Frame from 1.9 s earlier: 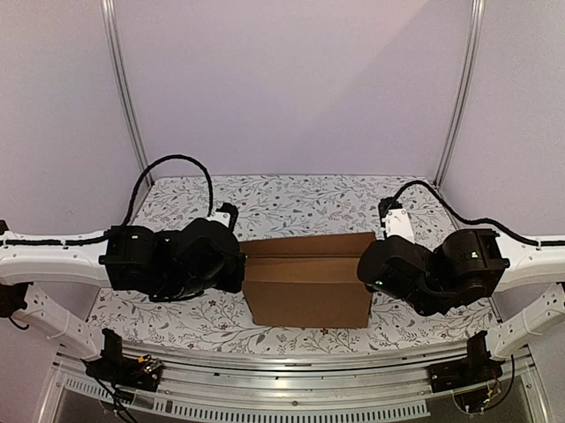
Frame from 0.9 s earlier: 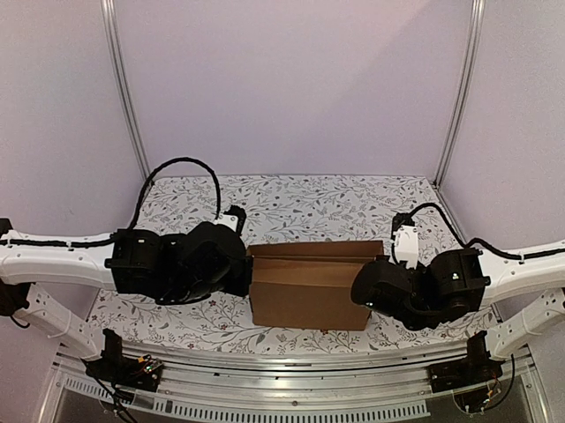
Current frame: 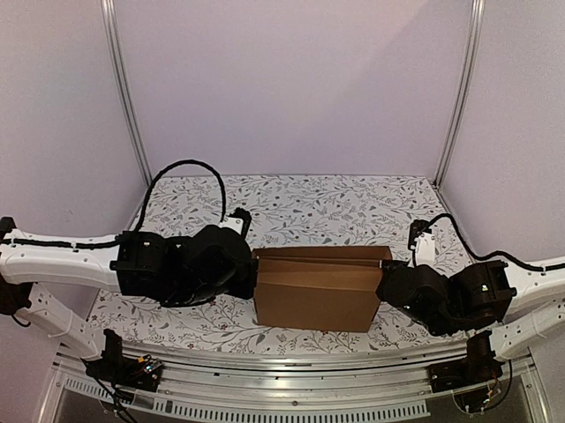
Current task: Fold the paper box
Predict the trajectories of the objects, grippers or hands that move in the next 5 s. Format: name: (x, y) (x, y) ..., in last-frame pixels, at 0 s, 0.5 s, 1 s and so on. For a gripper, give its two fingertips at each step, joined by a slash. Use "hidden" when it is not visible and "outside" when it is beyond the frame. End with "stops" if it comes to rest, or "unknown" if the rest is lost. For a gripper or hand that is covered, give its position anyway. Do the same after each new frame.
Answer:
brown cardboard box: (315, 288) (316, 289) (319, 293) (322, 295) (325, 296) stops
robot's right gripper: (383, 266)/(383, 266) (383, 267)/(383, 267) (380, 279)/(383, 279) (375, 284)/(391, 283) (388, 279)/(397, 278) (390, 284)/(395, 283) (404, 281)/(404, 281) (399, 282)/(406, 281) (403, 265)/(411, 264) (395, 261)/(401, 260) (393, 264)/(396, 264)

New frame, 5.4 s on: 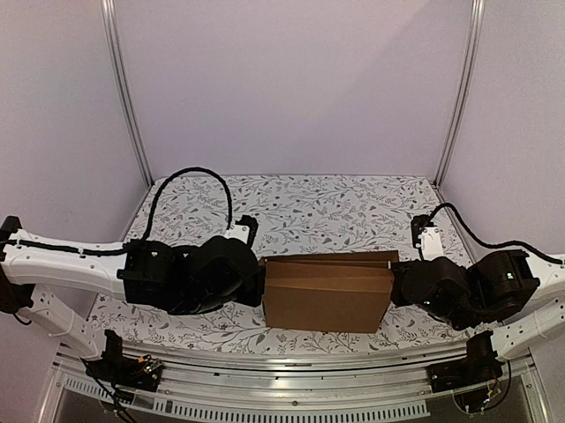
robot's right gripper: (393, 266)/(393, 266) (384, 278)/(384, 278) (380, 281)/(393, 280) (408, 264)/(426, 264) (385, 267)/(402, 266) (388, 270)/(401, 268) (394, 269)/(394, 269) (391, 276)/(391, 276) (386, 283)/(386, 283) (367, 292)/(389, 286) (386, 241)/(411, 234)

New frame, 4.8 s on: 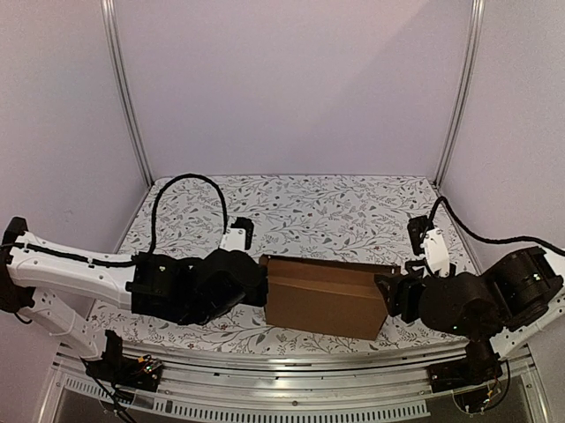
brown cardboard box: (327, 296) (331, 292) (331, 290) (332, 289) (334, 290) (335, 290) stops
robot's left gripper: (264, 274)/(264, 274) (267, 274)/(268, 274) (269, 274)/(270, 274) (255, 293)/(279, 298) (244, 283)/(245, 283) (271, 250)/(271, 250) (282, 271)/(282, 271) (285, 256)/(286, 256) (286, 277)/(286, 278) (286, 258)/(287, 258) (299, 269)/(299, 269)
robot's right gripper: (375, 277)/(404, 266) (352, 220)/(353, 220) (335, 259)/(335, 259) (336, 268)/(336, 268) (339, 269)/(339, 269) (341, 269)/(341, 269) (341, 271)/(341, 271) (341, 270)/(341, 270) (342, 271)/(342, 271) (342, 270)/(342, 270) (370, 238)/(370, 238)

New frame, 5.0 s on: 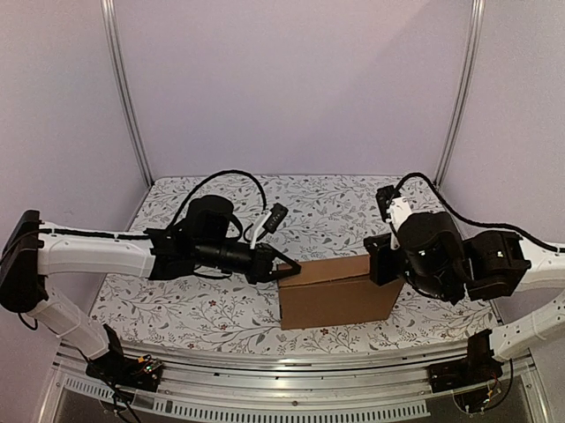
brown cardboard box: (339, 290) (340, 291) (341, 292) (338, 291) (338, 291) (333, 289) (324, 276) (300, 263) (300, 263) (300, 262) (284, 271)
robot's left gripper: (299, 269)/(299, 269) (299, 268)/(299, 268) (299, 267)/(299, 268) (284, 264)/(284, 264) (270, 242)/(270, 242) (287, 261)/(287, 261) (289, 285)/(290, 285) (278, 278)/(278, 278) (280, 264)/(281, 264) (291, 257)/(292, 257) (289, 257)/(289, 257)
robot's right gripper: (366, 241)/(366, 241) (401, 246)/(401, 246) (409, 267)/(409, 267) (397, 254)/(397, 254) (359, 305)/(359, 305) (374, 298)/(374, 298) (341, 276)/(341, 276) (321, 269)/(321, 269) (333, 278)/(333, 278) (300, 288)/(300, 288) (297, 281)/(297, 281)

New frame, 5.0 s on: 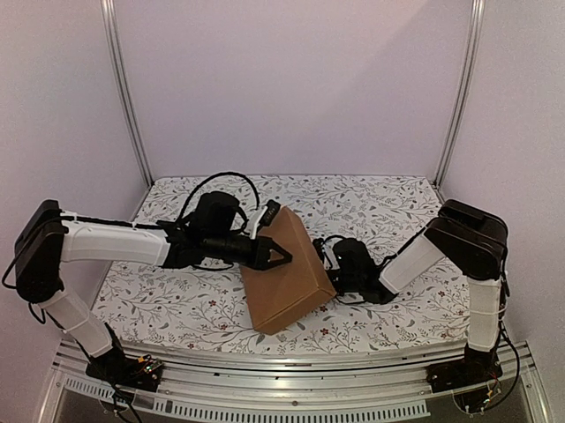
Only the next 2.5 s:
brown cardboard box: (284, 271) (274, 284) (274, 284) (289, 283) (309, 286) (311, 286)
robot's left gripper: (289, 257)/(289, 257) (255, 244)/(256, 244) (232, 271)/(232, 271) (260, 257)/(261, 257) (299, 245)/(301, 245) (257, 220)/(263, 221)
robot's right gripper: (297, 281)/(297, 281) (327, 279)/(327, 279) (337, 269)/(337, 269) (325, 306)/(325, 306) (310, 310)/(310, 310) (331, 282)/(340, 278)

